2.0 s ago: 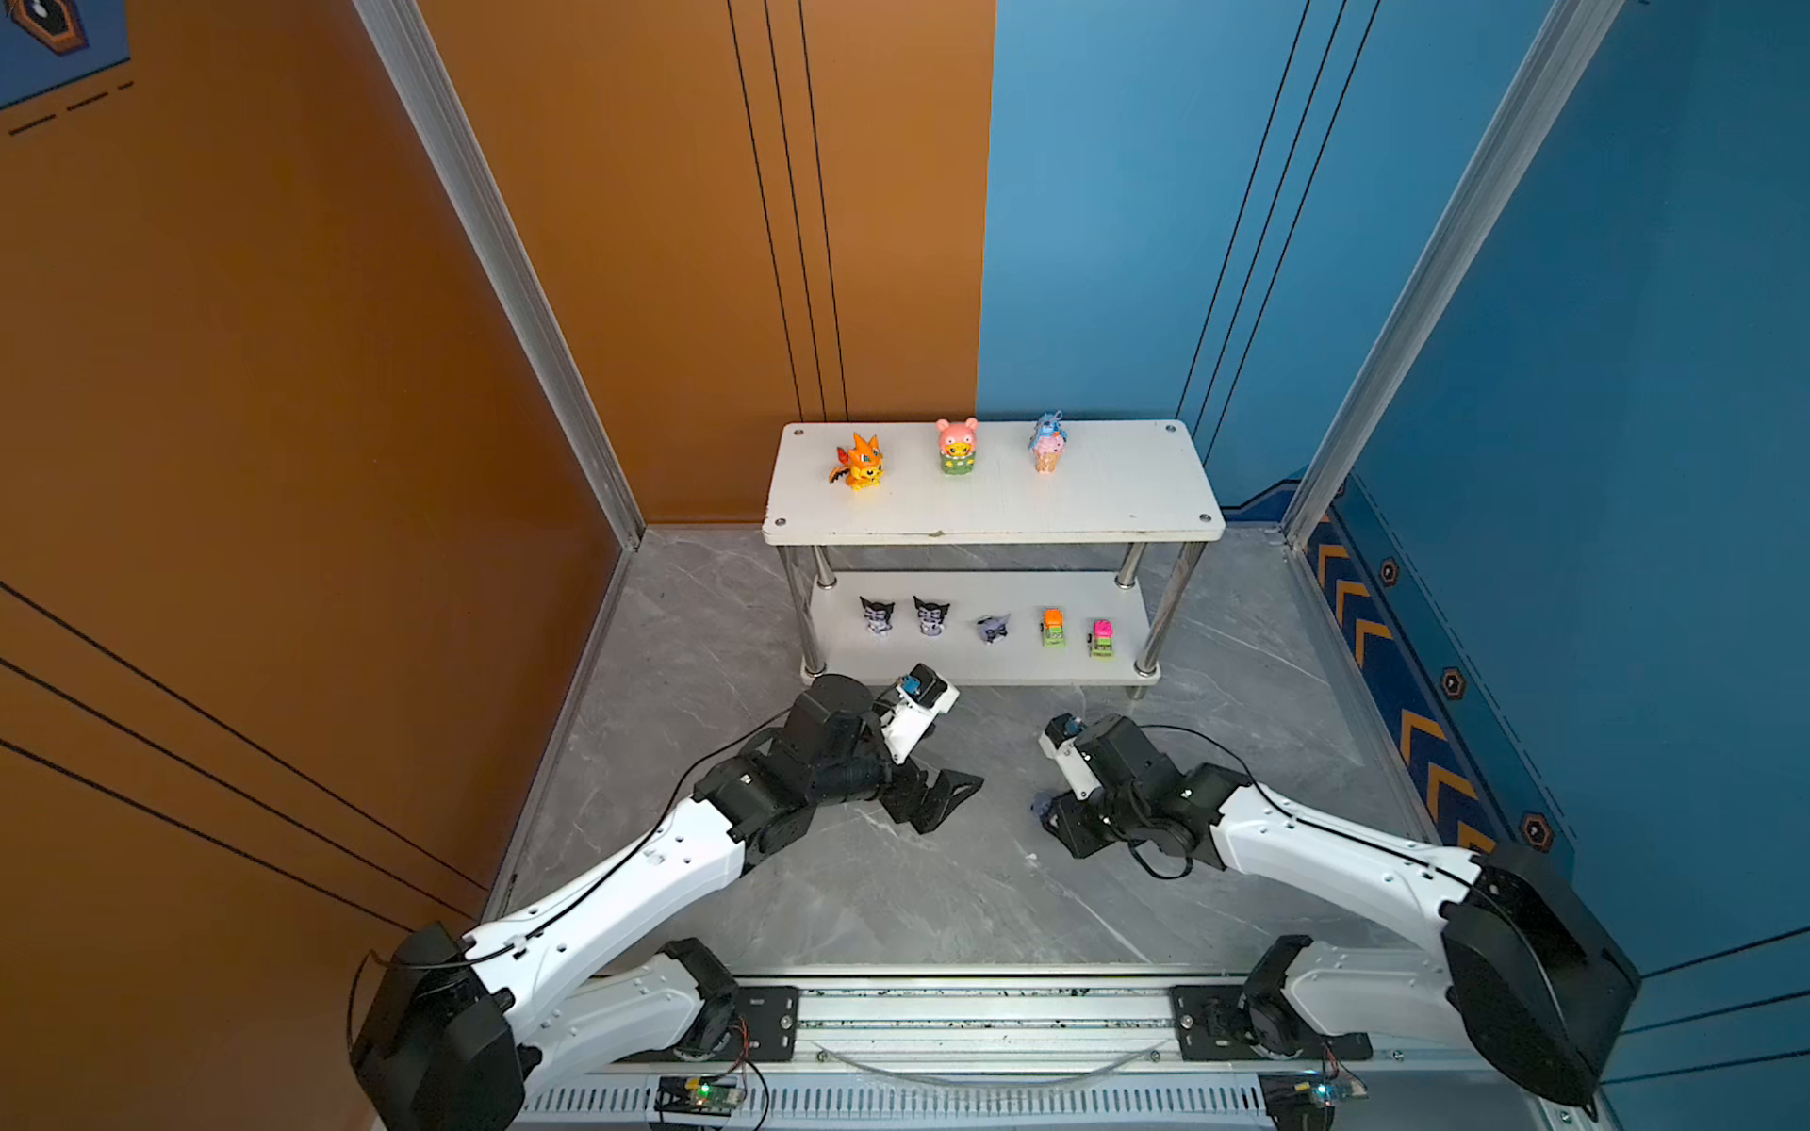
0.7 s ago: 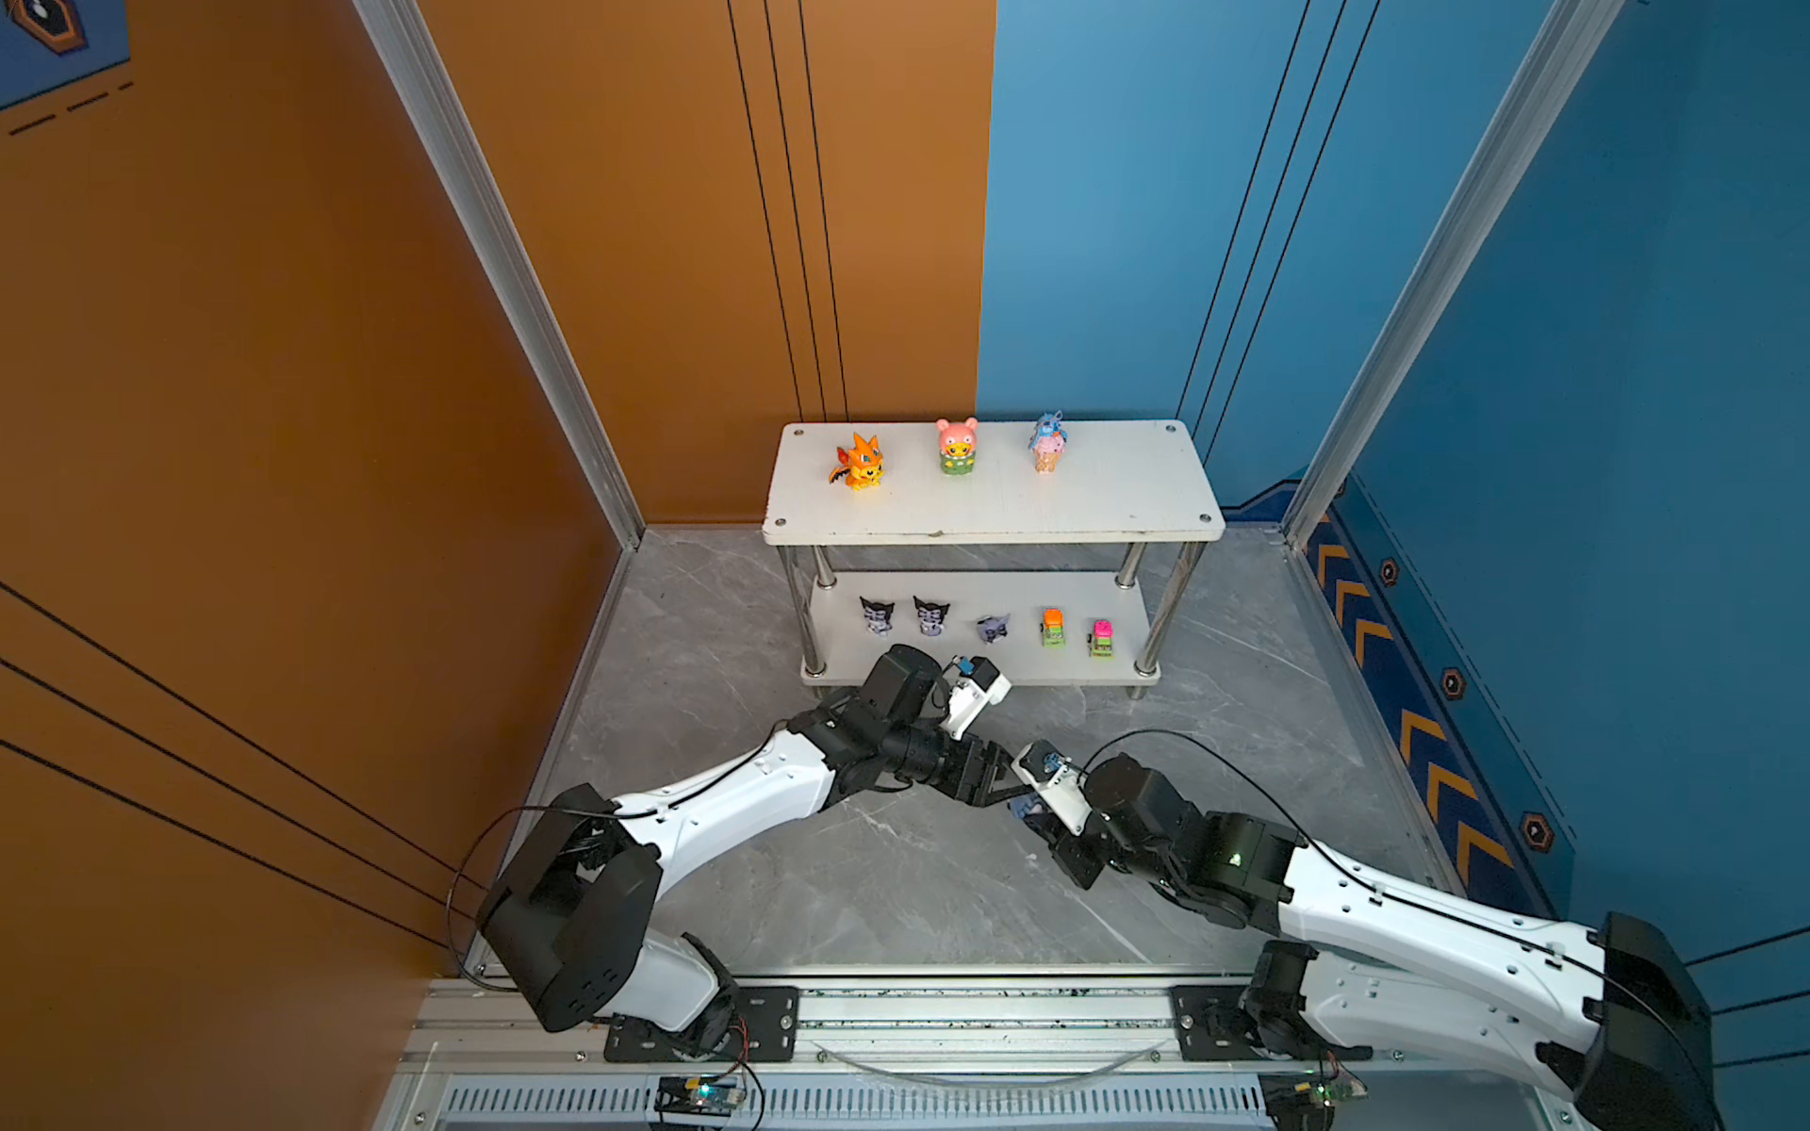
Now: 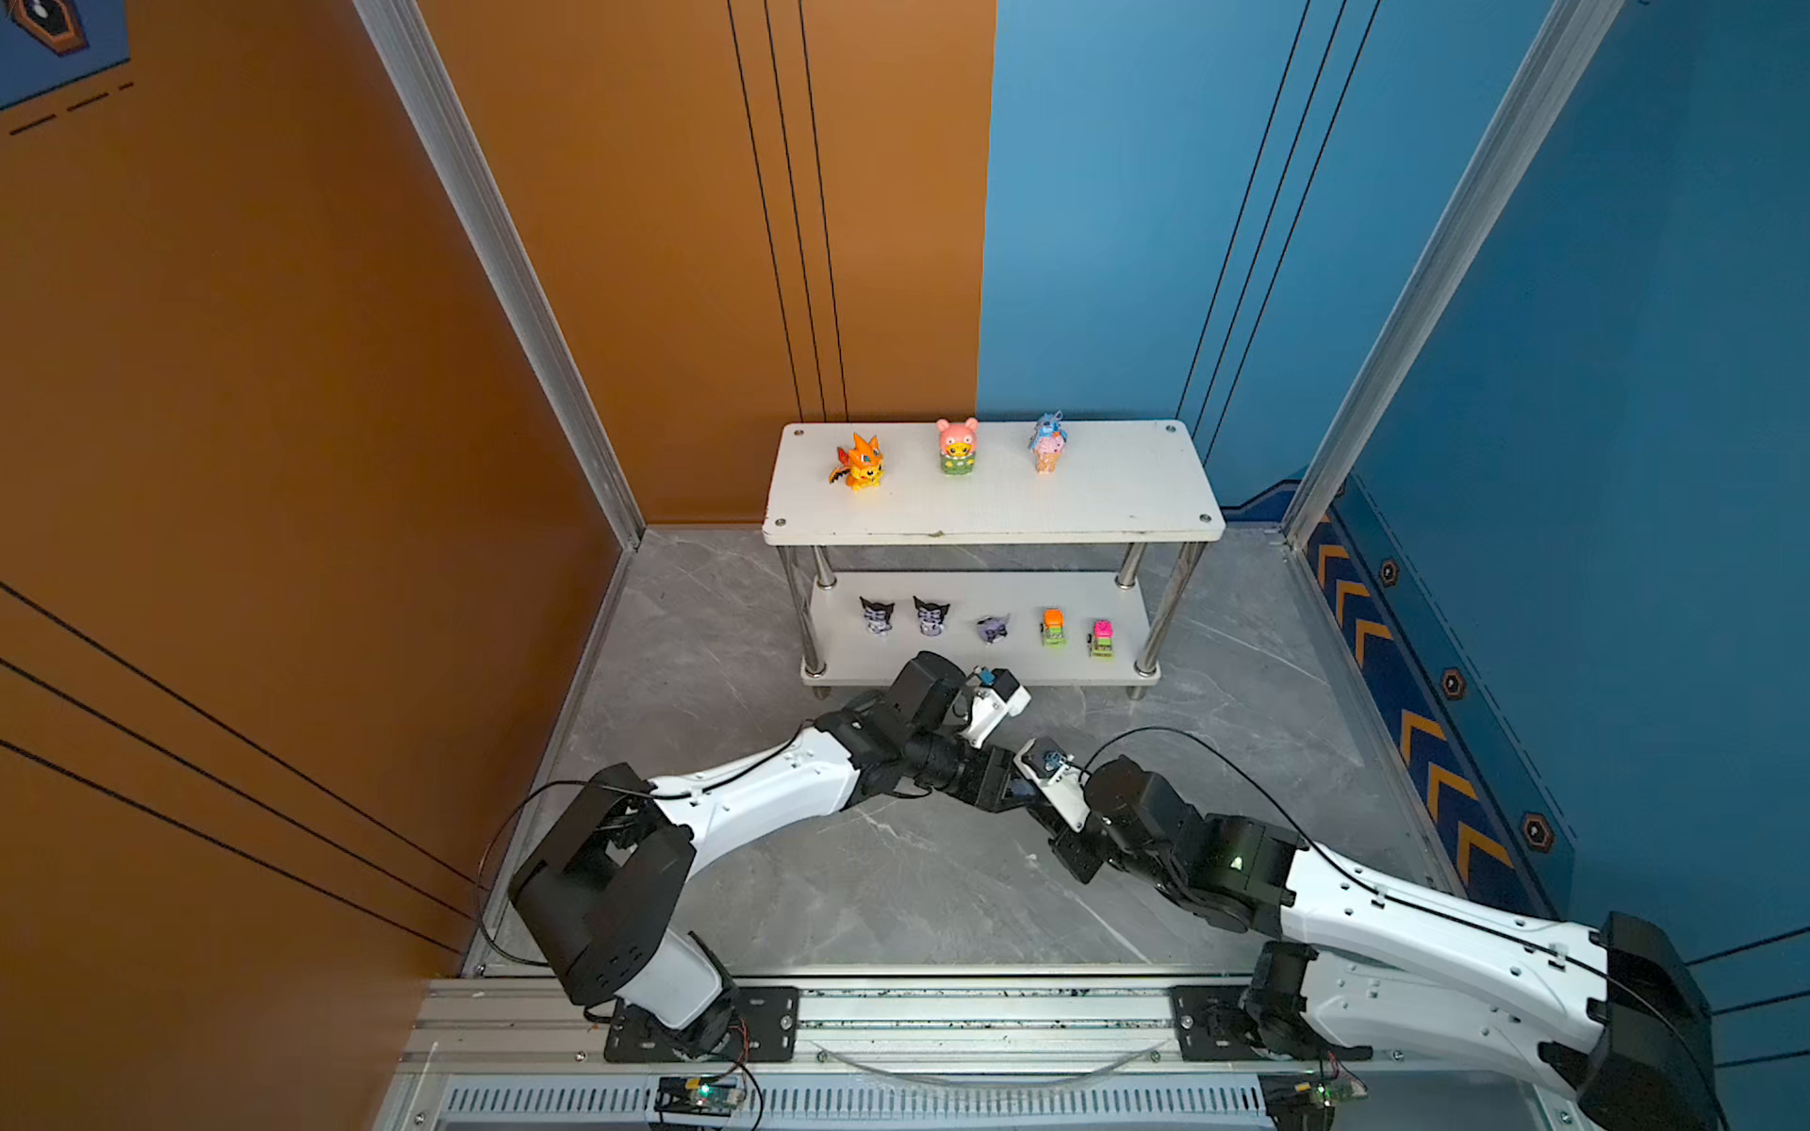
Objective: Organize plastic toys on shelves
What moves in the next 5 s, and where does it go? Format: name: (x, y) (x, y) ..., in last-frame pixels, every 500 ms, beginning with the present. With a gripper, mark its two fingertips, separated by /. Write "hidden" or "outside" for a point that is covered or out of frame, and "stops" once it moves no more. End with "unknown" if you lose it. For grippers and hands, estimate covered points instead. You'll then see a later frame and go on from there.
small blue toy figure: (1021, 789) (1021, 783) (1009, 774) (986, 763) (972, 749) (959, 739) stops
robot's left gripper: (1026, 790)/(1046, 798) (1035, 789)/(1051, 794) (1021, 769)/(1037, 778) (988, 760)/(1003, 775) (974, 747)/(987, 767) (945, 721)/(961, 746) stops
robot's right gripper: (1031, 807)/(1044, 791) (1034, 803)/(1048, 787) (1025, 795)/(1053, 764) (1021, 767)/(1047, 742) (1006, 723)/(1011, 721) (989, 704)/(986, 715) (972, 699)/(963, 710) (953, 719)/(950, 726) (948, 723)/(946, 728) (958, 724)/(960, 728) (957, 739)/(959, 741)

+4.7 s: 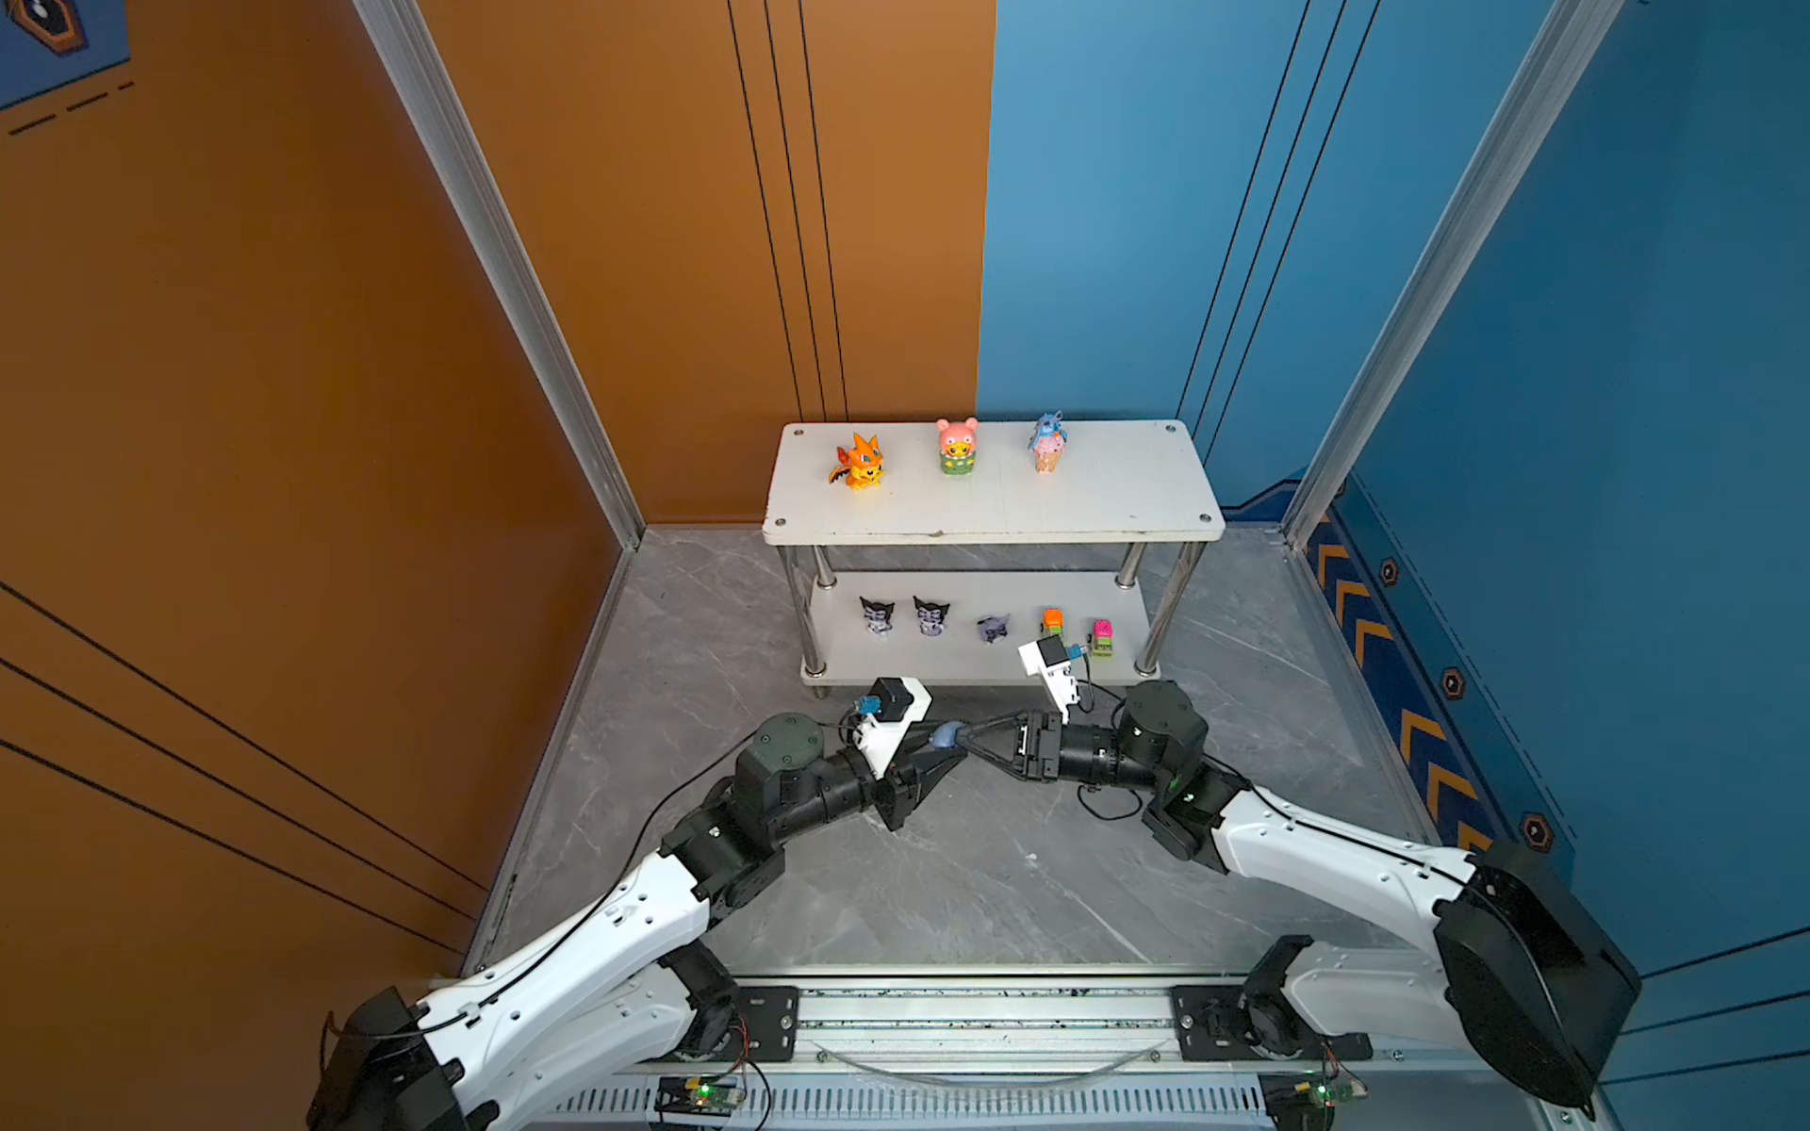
small blue toy figure: (945, 735) (949, 737) (953, 740) (948, 779) (891, 892) (823, 975) (823, 975) (823, 975) (823, 975) hidden hidden
robot's left gripper: (947, 727)/(964, 749) (947, 728)/(963, 751) (960, 726)/(976, 751) (962, 737)/(978, 761) (960, 724)/(992, 778) (796, 712)/(871, 741) (706, 741)/(787, 735) (697, 750)/(776, 738) (685, 751)/(763, 733) stops
robot's right gripper: (956, 737)/(959, 741) (957, 738)/(959, 741) (971, 727)/(972, 730) (967, 733)/(970, 736) (981, 738)/(985, 737) (998, 811)/(1018, 802) (905, 925)/(923, 895) (853, 967)/(868, 923) (834, 985)/(846, 938) (821, 999)/(831, 954) (820, 985)/(827, 957)

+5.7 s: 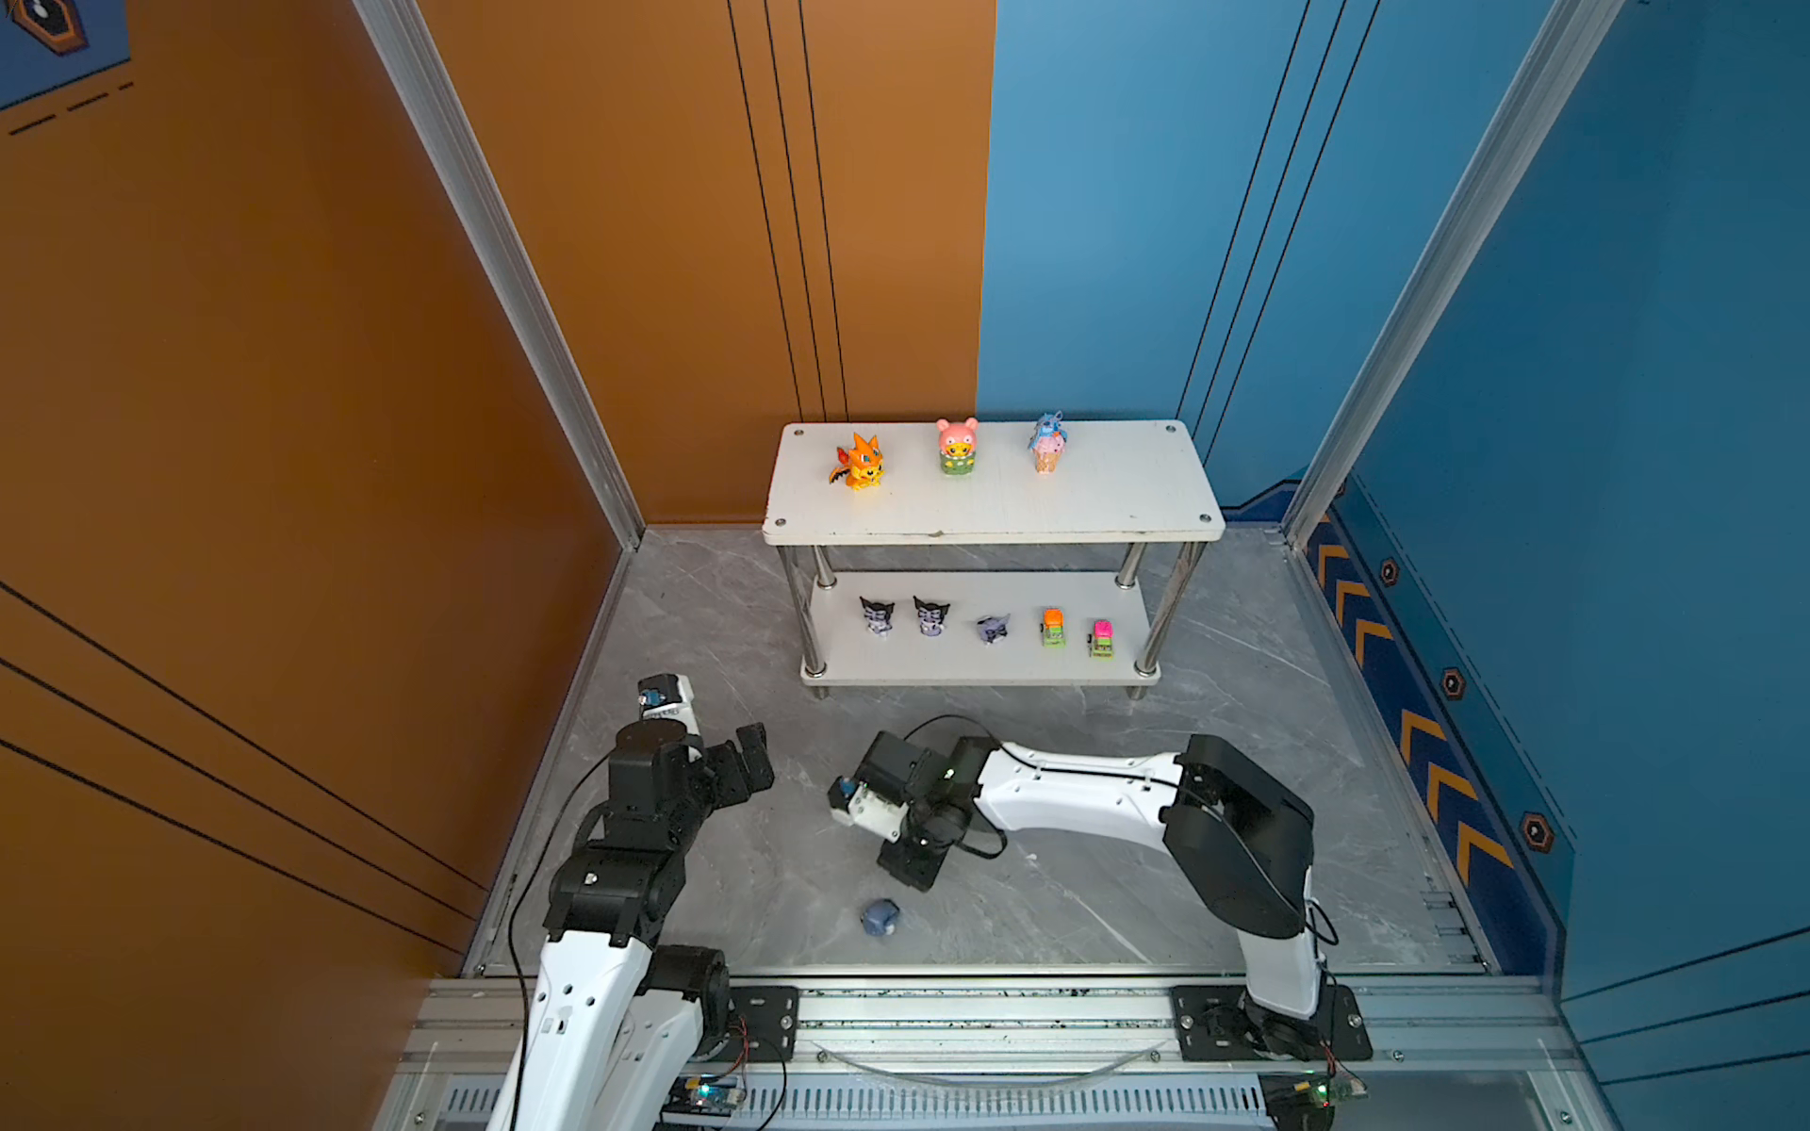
small blue toy figure: (879, 916) (854, 913) (854, 913) hidden hidden (945, 814) (981, 769) stops
robot's left gripper: (686, 750)/(762, 730) (686, 747)/(762, 727) (685, 747)/(760, 727) (686, 746)/(761, 725) (685, 745)/(760, 724) (708, 736)/(779, 720) (852, 712)/(906, 755) (923, 714)/(959, 792) (964, 720)/(989, 810) (983, 728)/(999, 796) (997, 757)/(1005, 796)
robot's right gripper: (895, 874)/(898, 867) (914, 865)/(933, 831) (862, 924)/(884, 867) (843, 942)/(865, 882) (852, 928)/(867, 890) (917, 853)/(934, 832) (985, 759)/(993, 754) (983, 777)/(983, 776) stops

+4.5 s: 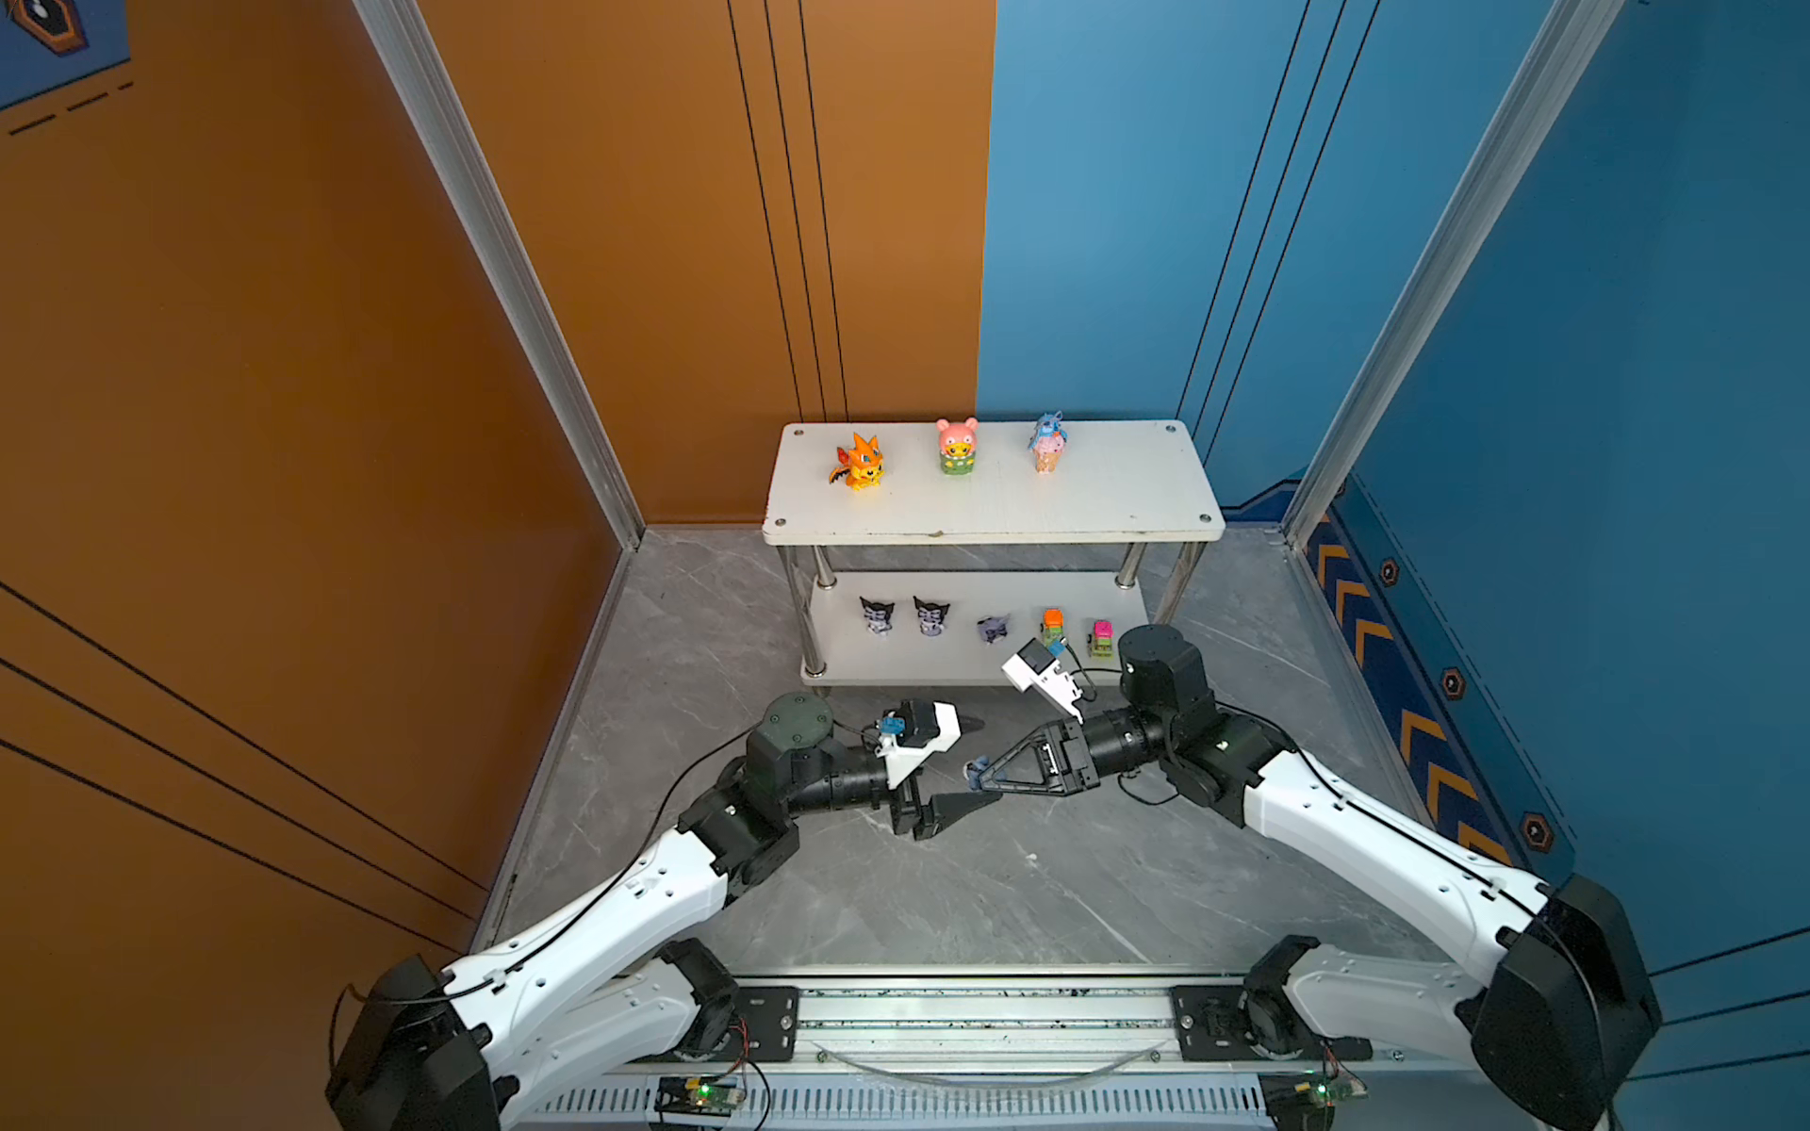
small blue toy figure: (981, 769) (981, 767) (975, 762) (964, 755) hidden hidden hidden hidden hidden (1004, 823) hidden
robot's left gripper: (983, 728)/(999, 796) (997, 757)/(1005, 796) (997, 757)/(1004, 790) (970, 743)/(986, 767) (978, 789)/(1004, 799) (989, 786)/(1014, 789) (991, 790)/(1015, 791) (982, 795)/(1023, 796) (973, 799)/(1046, 805) (927, 740)/(1007, 749) (769, 739)/(848, 730)
robot's right gripper: (982, 783)/(982, 782) (982, 782)/(983, 781) (983, 779)/(984, 777) (1022, 745)/(1041, 752) (1056, 746)/(1091, 748) (1063, 766)/(1098, 768) (1067, 767)/(1101, 770) (1066, 772)/(1100, 774) (1074, 769)/(1110, 769) (1079, 792)/(1121, 792) (1000, 828)/(1044, 820)

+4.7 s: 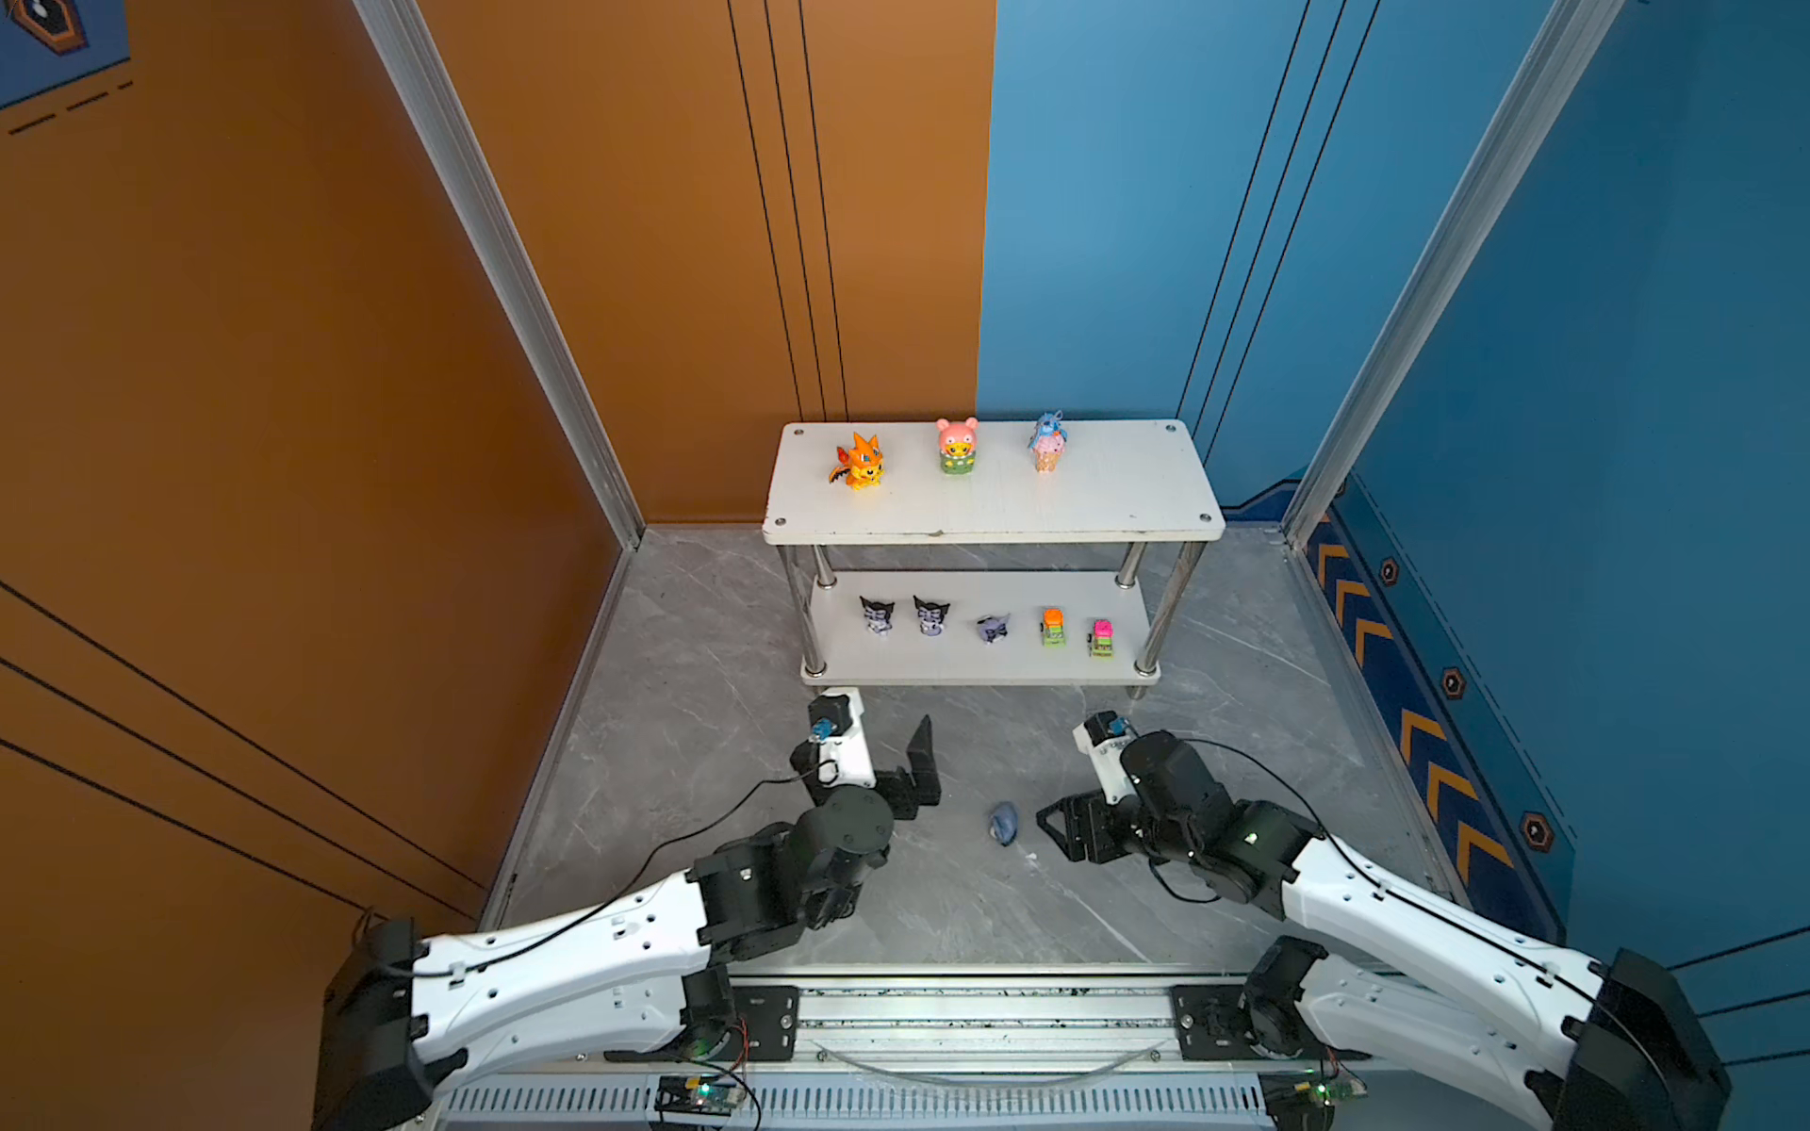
robot's left gripper: (846, 721)/(927, 721) (763, 743)/(843, 736) (756, 743)/(834, 736) (753, 747)/(830, 739) (751, 747)/(828, 740) (765, 741)/(841, 744) stops
robot's right gripper: (1040, 818)/(1082, 807) (997, 823)/(1039, 821) (981, 819)/(1014, 819) (983, 827)/(1008, 828) (1000, 816)/(1021, 816) (1013, 866)/(1034, 859) (1012, 860)/(1032, 851) (1008, 860)/(1027, 850) (1008, 867)/(1033, 853) (981, 845)/(1019, 822) (999, 849)/(1041, 817)

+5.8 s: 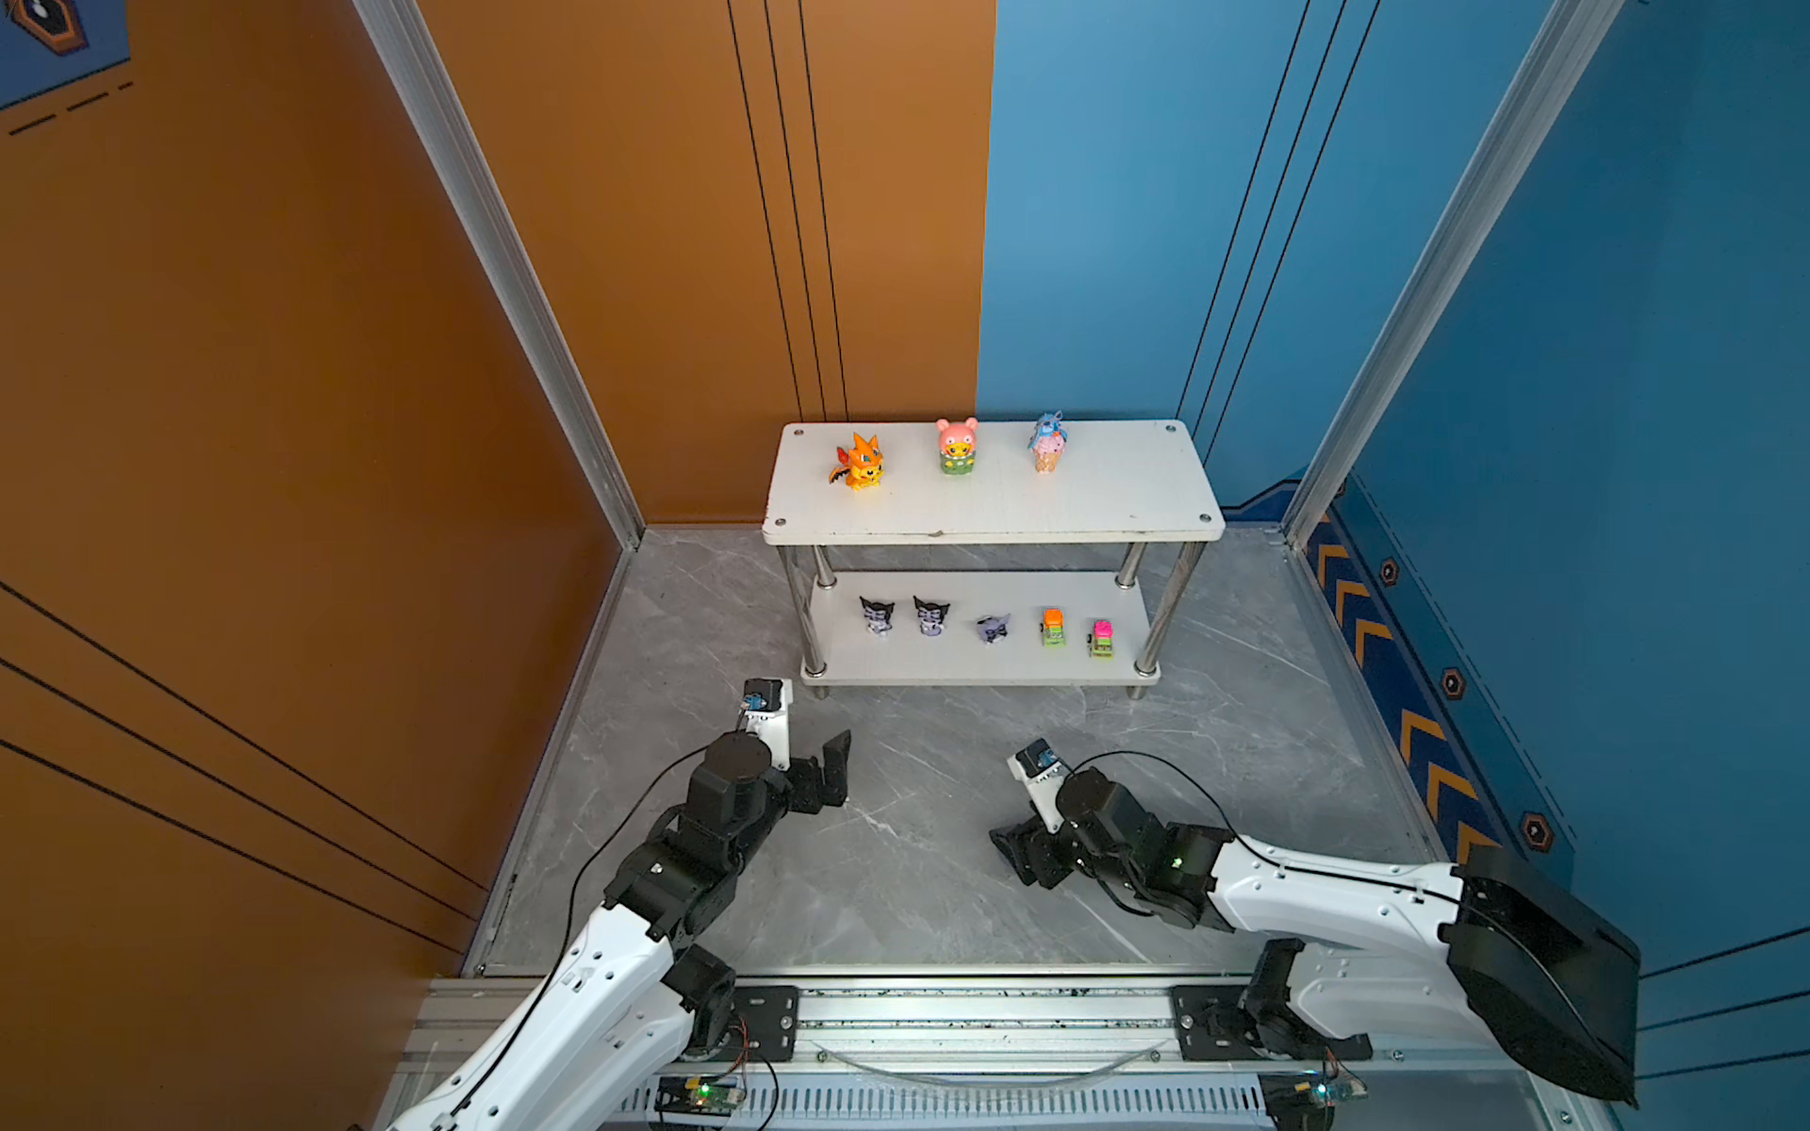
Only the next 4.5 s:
small blue toy figure: hidden hidden (1020, 832) (1056, 739) (1093, 646) (1121, 529) (1137, 455) hidden hidden hidden
robot's right gripper: (993, 837)/(1031, 809) (1002, 867)/(1035, 840) (1001, 865)/(1024, 845) (1011, 845)/(1029, 830) (1070, 669)/(1095, 660) (1121, 508)/(1149, 504) (1128, 450)/(1153, 450) (1123, 459)/(1148, 460) stops

